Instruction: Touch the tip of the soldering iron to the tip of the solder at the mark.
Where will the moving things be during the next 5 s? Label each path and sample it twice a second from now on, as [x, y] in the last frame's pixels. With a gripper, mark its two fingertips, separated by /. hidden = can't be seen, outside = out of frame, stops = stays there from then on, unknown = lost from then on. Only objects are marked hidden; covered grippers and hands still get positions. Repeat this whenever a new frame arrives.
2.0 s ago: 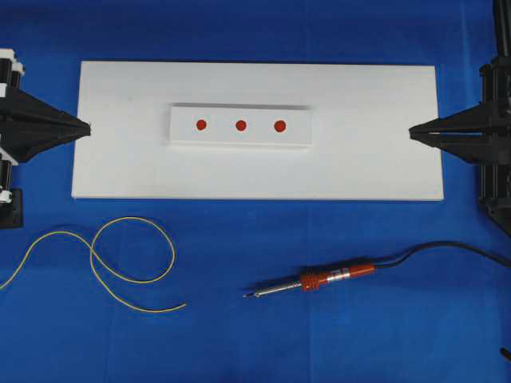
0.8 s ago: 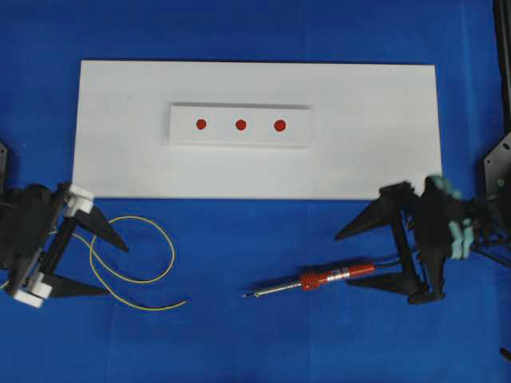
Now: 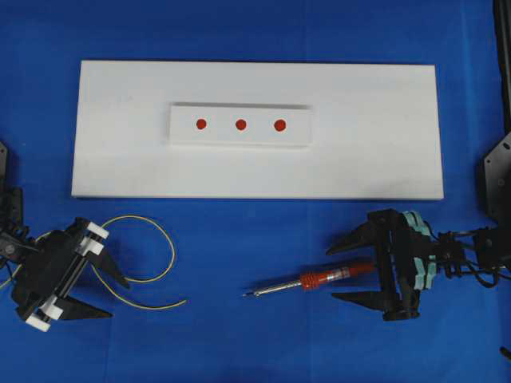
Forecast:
red-handled soldering iron: [318, 279] [318, 279] [316, 275] [321, 272] [326, 268] [328, 231] [329, 170] [329, 120] [329, 120] [328, 120] [322, 120]
yellow solder wire: [107, 263] [107, 263] [105, 263] [106, 260] [107, 256] [110, 242] [114, 219] [118, 201] [115, 200] [107, 198] [105, 199]
robot's left gripper: [127, 291]/[107, 322] [129, 299]/[118, 316] [128, 304]/[126, 309] [129, 304]/[126, 309] [126, 302]/[123, 307] [164, 226]/[163, 232] [187, 162]/[188, 167] [196, 140]/[196, 146] [185, 142]/[186, 147] [170, 147]/[171, 152] [167, 151]/[168, 156]
robot's right gripper: [338, 300]/[334, 254] [334, 297]/[331, 259] [329, 281]/[328, 274] [336, 291]/[334, 283] [344, 289]/[342, 282] [336, 218]/[336, 211] [338, 137]/[339, 131] [339, 130]/[340, 123] [338, 129]/[340, 123] [338, 130]/[339, 123] [334, 129]/[335, 122]

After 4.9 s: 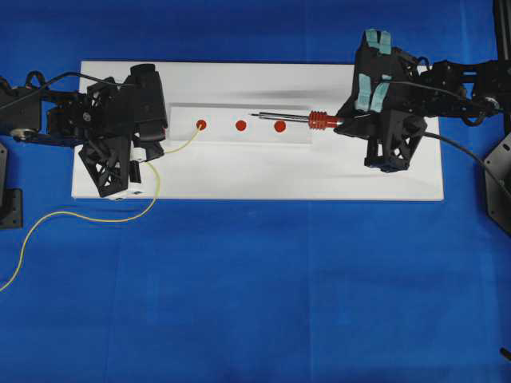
red-handled soldering iron: [327, 120] [304, 120] [282, 120] [273, 123] [271, 123] [271, 123] [271, 123] [271, 123] [271, 123] [272, 123] [291, 123]
yellow solder wire: [105, 199] [105, 199] [105, 199] [105, 199] [105, 199] [105, 199] [105, 199] [105, 199] [103, 199] [97, 196] [92, 194]
robot's left gripper: [167, 151]/[168, 156] [166, 151]/[167, 156] [166, 151]/[167, 156] [167, 151]/[167, 156] [167, 151]/[167, 156] [167, 152]/[167, 156] [166, 152]/[167, 156] [166, 151]/[167, 156] [166, 151]/[167, 156] [141, 146]/[142, 151] [140, 145]/[140, 150]
robot's right gripper: [336, 130]/[337, 123] [326, 128]/[327, 122] [290, 128]/[292, 122] [281, 130]/[282, 124] [280, 130]/[281, 123] [280, 129]/[281, 123] [280, 129]/[281, 123] [280, 129]/[281, 123] [280, 129]/[281, 123] [280, 129]/[281, 123] [297, 129]/[298, 122]

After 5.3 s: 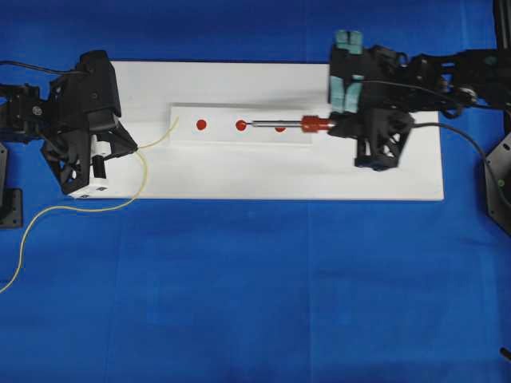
yellow solder wire: [92, 194] [101, 195] [113, 196] [118, 194] stops
robot's left gripper: [140, 146]/[140, 151] [164, 154]/[164, 159] [202, 155]/[203, 160] [211, 154]/[212, 159] stops

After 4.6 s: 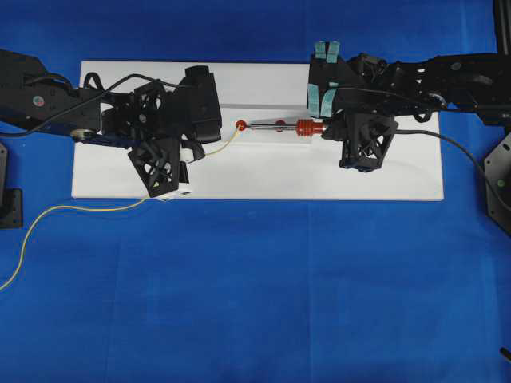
red-handled soldering iron: [312, 128] [312, 128] [312, 128] [313, 128] [316, 127] [328, 126] [352, 128] [361, 130] [361, 130] [358, 130] [356, 132]
yellow solder wire: [118, 194] [118, 194] [118, 194] [112, 198] [106, 203] [107, 203] [110, 203] [121, 196] [136, 187] stops
robot's left gripper: [210, 153]/[211, 158] [210, 153]/[211, 158] [210, 153]/[211, 158] [193, 162]/[194, 167] [174, 169]/[174, 174] [175, 168]/[175, 174] [176, 169]/[176, 174] [220, 155]/[221, 160] [256, 150]/[257, 155] [251, 154]/[252, 159] [250, 154]/[251, 159]
robot's right gripper: [322, 136]/[324, 130] [322, 135]/[323, 129] [323, 136]/[324, 130] [324, 136]/[325, 130] [324, 136]/[325, 130] [347, 133]/[349, 127] [372, 137]/[373, 131] [372, 138]/[373, 131] [372, 138]/[373, 132] [370, 138]/[372, 132] [366, 140]/[367, 134]

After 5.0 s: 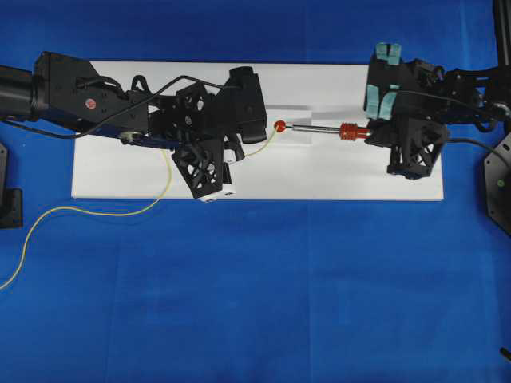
red-handled soldering iron: [356, 132] [354, 131] [351, 129] [351, 129] [351, 129] [351, 129] [351, 129] [351, 129] [365, 125] [379, 120] [360, 191]
yellow solder wire: [134, 188] [134, 188] [134, 188] [134, 188] [134, 188] [133, 189] [132, 189] [125, 192] [119, 196] [117, 196] [113, 232]
robot's left gripper: [250, 154]/[251, 159] [250, 155]/[251, 159] [250, 155]/[251, 159] [250, 155]/[251, 159] [250, 155]/[251, 159] [250, 155]/[251, 159] [249, 154]/[250, 159] [214, 147]/[215, 153] [204, 148]/[204, 154] [197, 147]/[198, 152] [176, 205]/[175, 211]
robot's right gripper: [366, 140]/[368, 134] [362, 137]/[363, 131] [362, 137]/[363, 131] [362, 137]/[363, 131] [362, 137]/[363, 131] [362, 137]/[363, 131] [362, 137]/[363, 131] [362, 137]/[363, 131] [371, 134]/[372, 128] [391, 131]/[393, 125] [373, 185]/[373, 178]

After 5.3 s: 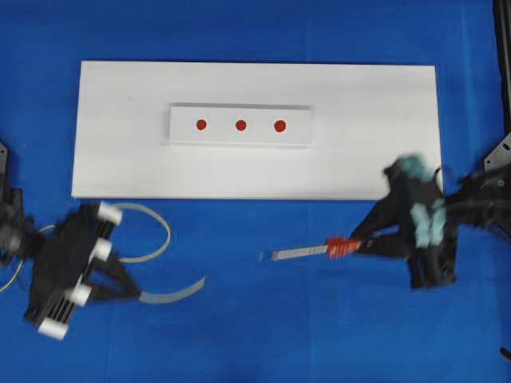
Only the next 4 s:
red-handled soldering iron: [345, 246] [320, 288] [316, 291] stops
yellow solder wire: [109, 259] [107, 266] [108, 269] [108, 261] [108, 256] stops
robot's left gripper: [140, 291]/[138, 297] [142, 316]/[139, 321] [147, 318]/[144, 324] [163, 293]/[140, 342] [151, 234]/[133, 285] [84, 151]/[70, 206] [68, 151]/[57, 201] stops
robot's right gripper: [359, 251]/[358, 244] [332, 294]/[331, 287] [329, 298]/[328, 291] [333, 327]/[325, 277] [362, 278]/[347, 220] [420, 173]/[420, 113] [413, 182]/[414, 130] [410, 184]/[410, 135] [419, 185]/[419, 136]

